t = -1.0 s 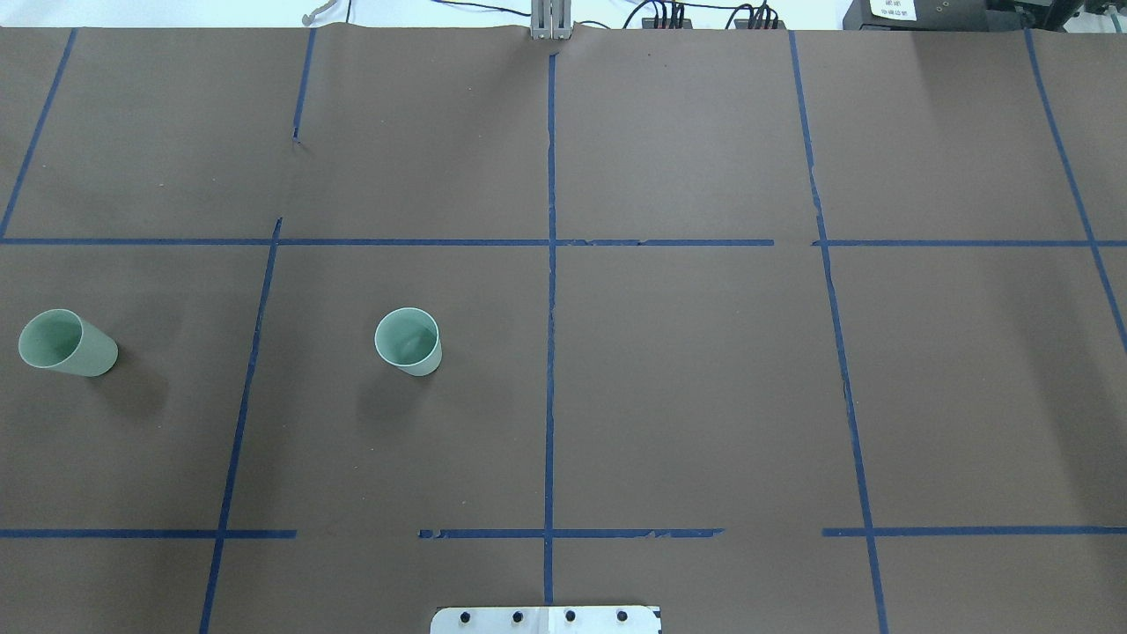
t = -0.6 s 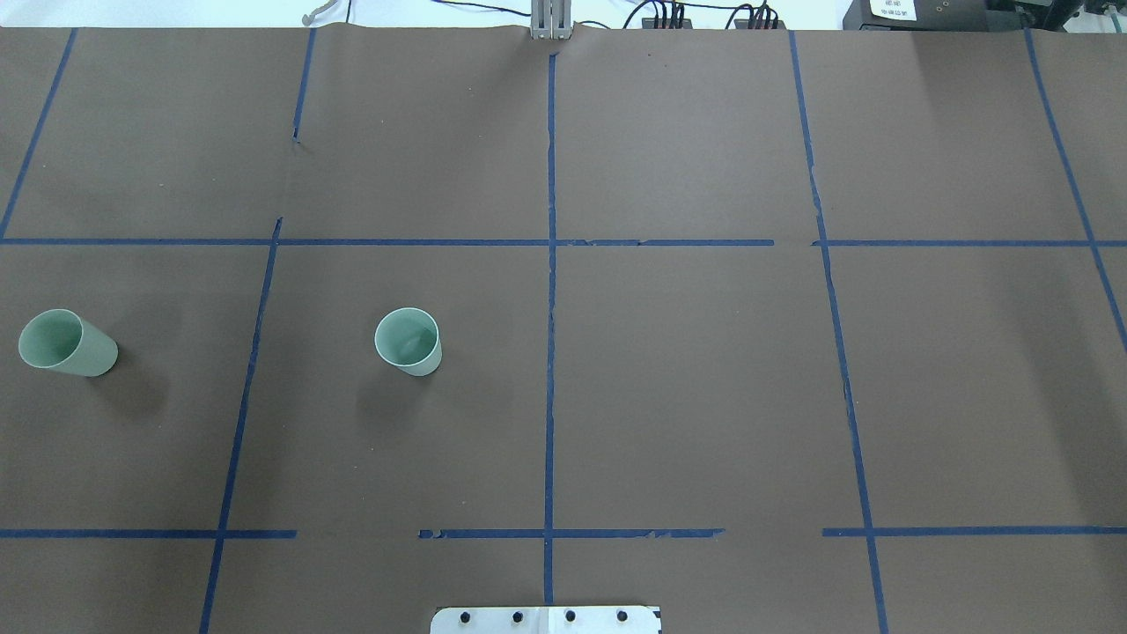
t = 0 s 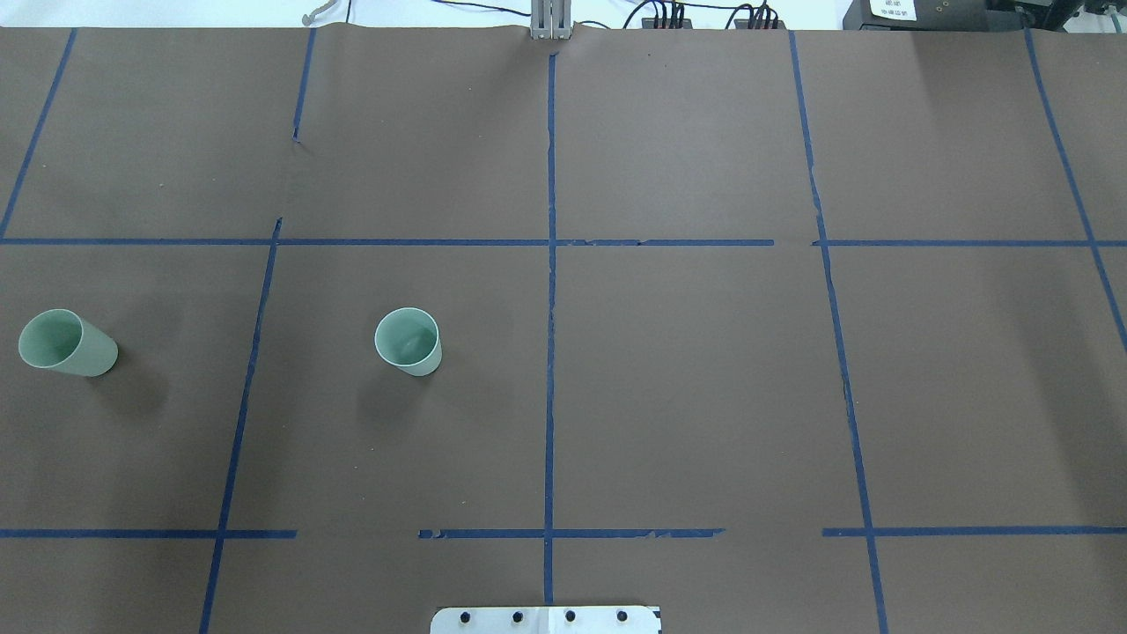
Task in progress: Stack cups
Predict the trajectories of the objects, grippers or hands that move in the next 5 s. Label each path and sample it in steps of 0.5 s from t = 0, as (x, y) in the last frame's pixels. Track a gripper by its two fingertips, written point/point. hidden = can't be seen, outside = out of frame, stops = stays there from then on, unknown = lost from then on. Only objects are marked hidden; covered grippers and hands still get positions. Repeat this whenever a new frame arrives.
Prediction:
pale green cup: (69, 343) (69, 343) (69, 343) (70, 341) (79, 330) (148, 304) (273, 273) (375, 306) (389, 319) (403, 343) (403, 343)
black robot gripper: outside outside outside (53, 337)/(34, 343) (53, 328)/(40, 334) (117, 307)/(107, 312) (242, 280)/(233, 286) (347, 315)/(338, 322) (362, 323)/(350, 331) (386, 317)/(334, 342) (367, 302)/(287, 335)

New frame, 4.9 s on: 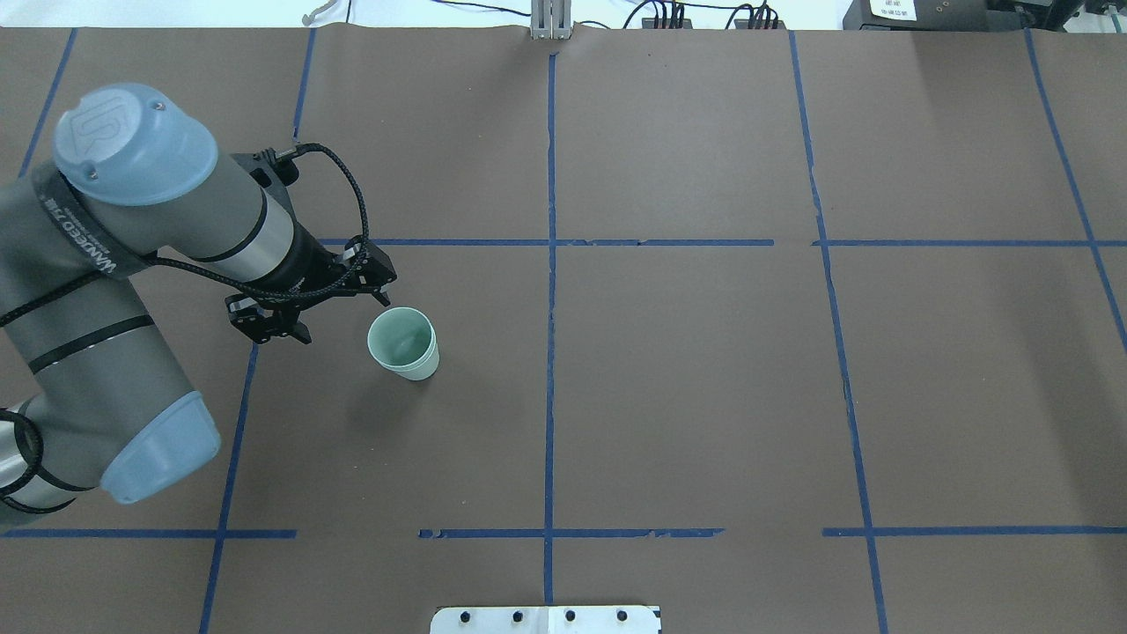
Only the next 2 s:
black robot gripper: (389, 305)/(308, 342) (264, 291)/(184, 304) (62, 276)/(0, 282) outside outside

